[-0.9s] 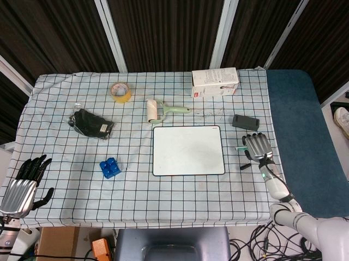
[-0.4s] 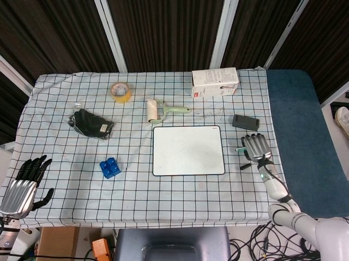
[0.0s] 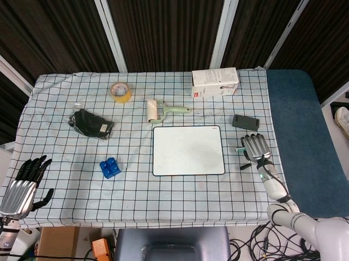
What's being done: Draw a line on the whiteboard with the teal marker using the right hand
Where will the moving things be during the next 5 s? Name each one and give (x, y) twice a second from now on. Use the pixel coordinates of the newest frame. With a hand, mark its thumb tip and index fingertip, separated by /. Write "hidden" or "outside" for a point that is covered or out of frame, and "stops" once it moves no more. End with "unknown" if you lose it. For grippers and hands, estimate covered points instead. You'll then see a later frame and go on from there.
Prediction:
teal marker: (250, 148) (250, 148) (246, 146) (228, 137) (203, 136) (190, 137) (193, 140) (197, 144) (203, 150) (204, 140) (197, 143)
right robot hand: (245, 151)/(243, 146) (245, 151)/(243, 146) (242, 148)/(241, 142) (226, 137)/(227, 132) (202, 136)/(204, 132) (190, 137)/(192, 133) (192, 139)/(193, 136) (196, 144)/(198, 140) (202, 151)/(203, 147) (202, 141)/(203, 136) (195, 144)/(197, 139)

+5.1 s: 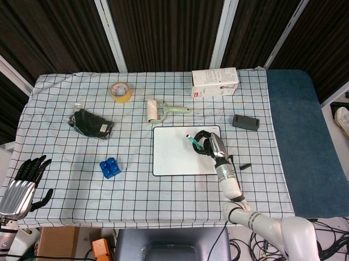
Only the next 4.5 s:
teal marker: (196, 144) (197, 143) (196, 143) (197, 142) (201, 138) (214, 139) (242, 147) (255, 153) (255, 146) (255, 147)
right robot hand: (194, 144)/(196, 140) (195, 144)/(197, 140) (195, 144)/(197, 140) (196, 143)/(198, 138) (199, 140)/(201, 135) (211, 141)/(213, 135) (238, 150)/(238, 144) (252, 157)/(250, 148) (262, 159)/(258, 139) (291, 172)/(295, 144)

